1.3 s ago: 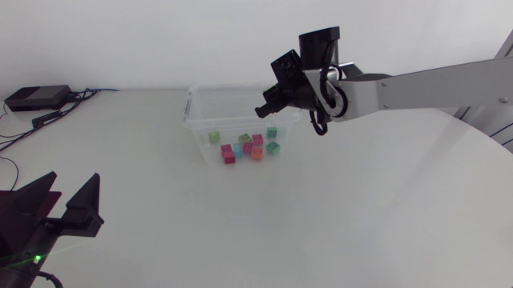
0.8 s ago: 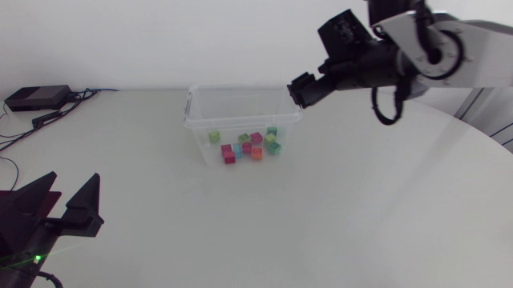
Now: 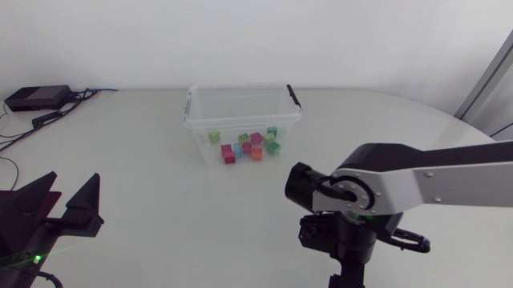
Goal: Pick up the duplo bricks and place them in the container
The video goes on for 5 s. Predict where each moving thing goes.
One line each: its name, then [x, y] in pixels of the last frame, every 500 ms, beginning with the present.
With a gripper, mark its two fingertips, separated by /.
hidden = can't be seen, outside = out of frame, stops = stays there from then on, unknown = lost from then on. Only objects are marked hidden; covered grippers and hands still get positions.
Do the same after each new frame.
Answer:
red duplo brick: hidden hidden hidden hidden hidden [281, 197] [258, 124] [252, 94] [259, 136] [261, 145] [261, 145]
robot's right gripper: outside/[352, 255] outside/[365, 267] outside/[378, 286] outside outside [318, 249]/[324, 237] [248, 130]/[258, 123] [250, 88]/[261, 84] [283, 63]/[316, 53] [371, 90]/[412, 84] [414, 128]/[460, 126]

